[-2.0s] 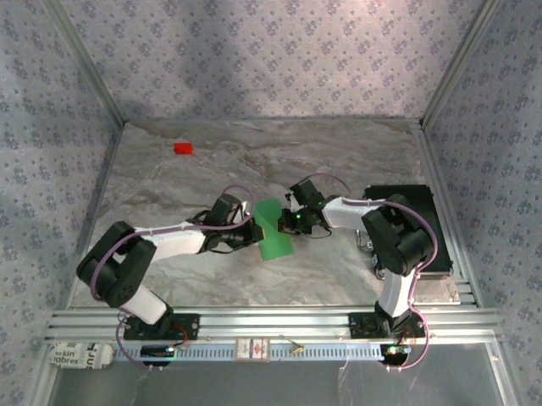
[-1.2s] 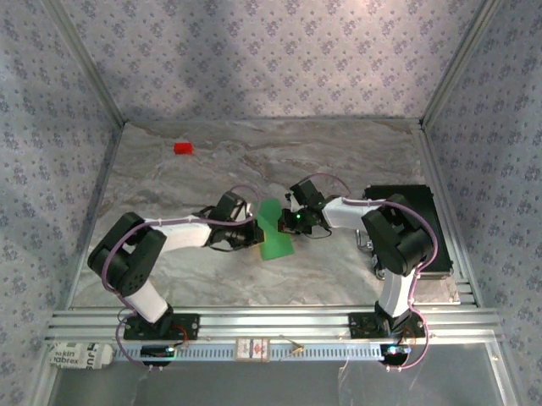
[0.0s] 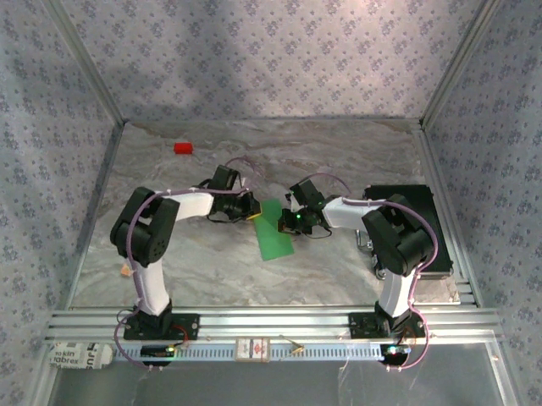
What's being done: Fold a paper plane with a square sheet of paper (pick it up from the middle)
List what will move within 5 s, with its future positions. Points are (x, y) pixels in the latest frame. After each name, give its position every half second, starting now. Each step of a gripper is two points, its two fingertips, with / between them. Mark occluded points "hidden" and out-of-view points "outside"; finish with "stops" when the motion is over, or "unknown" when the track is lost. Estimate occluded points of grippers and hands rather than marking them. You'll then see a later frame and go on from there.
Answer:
robot's left gripper: (260, 213)/(261, 213) (258, 211)/(259, 210) (254, 208)/(255, 207) (242, 195)/(244, 195) (263, 204)/(265, 203) (264, 211)/(266, 210) stops
robot's right gripper: (281, 230)/(281, 230) (281, 230)/(281, 230) (281, 230)/(281, 230) (281, 230)/(281, 230) (285, 220)/(290, 222) (287, 234)/(295, 237) (285, 244)/(295, 248) (280, 238)/(289, 242) (281, 233)/(287, 237) (283, 232)/(287, 235) (284, 232)/(286, 233)

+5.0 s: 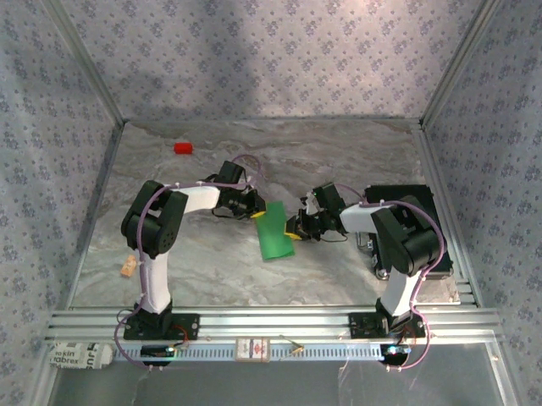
robot's left gripper: (264, 212)/(266, 211) (261, 209)/(270, 205) (260, 201)/(270, 199) (262, 228)/(273, 231) (276, 239)/(289, 253) (273, 230)/(286, 245) (278, 236)/(280, 238) (283, 239)/(283, 239) (286, 240)/(286, 240) (275, 235)/(275, 235) (275, 237)/(275, 237)
robot's right gripper: (284, 232)/(286, 233) (285, 230)/(286, 230) (285, 226)/(286, 226) (279, 219)/(281, 221) (280, 222)/(282, 224) (280, 221)/(282, 222) (281, 220)/(282, 222) (296, 219)/(301, 223) (304, 225)/(307, 227) (291, 236)/(291, 236) (286, 244)/(286, 244)

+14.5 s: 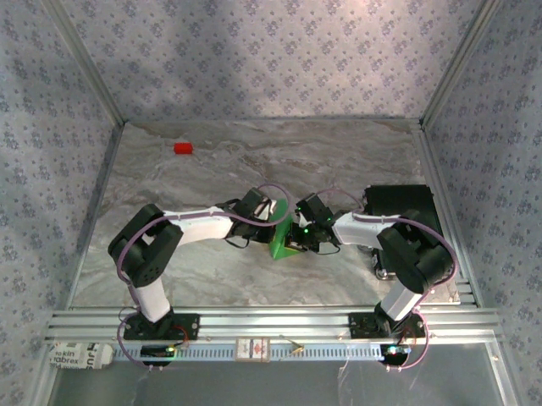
robot's right gripper: (287, 246)/(287, 246) (287, 246)/(287, 246) (287, 246)/(287, 246) (288, 245)/(288, 245) (288, 245)/(288, 245) (288, 245)/(288, 245) (291, 238)/(292, 238) (281, 227)/(281, 227) (284, 235)/(285, 235) (287, 225)/(287, 225) (292, 226)/(292, 226)

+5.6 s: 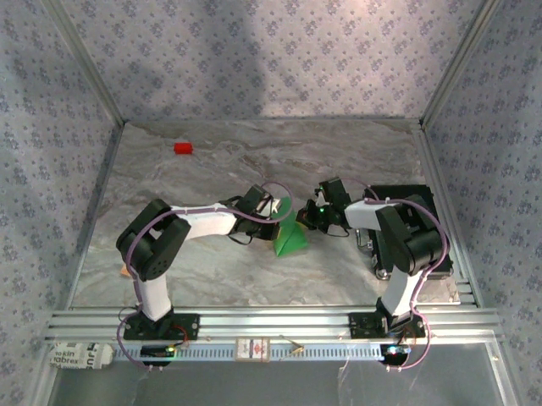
robot's left gripper: (276, 234)/(276, 234) (276, 234)/(277, 234) (276, 234)/(277, 234) (267, 226)/(277, 227) (282, 232)/(283, 232) (286, 243)/(288, 243) (285, 249)/(286, 249) (283, 253)/(285, 252) (283, 249)/(283, 248) (285, 243)/(285, 242) (285, 247)/(285, 247)
robot's right gripper: (297, 221)/(297, 221) (292, 215)/(293, 215) (288, 231)/(288, 231) stops

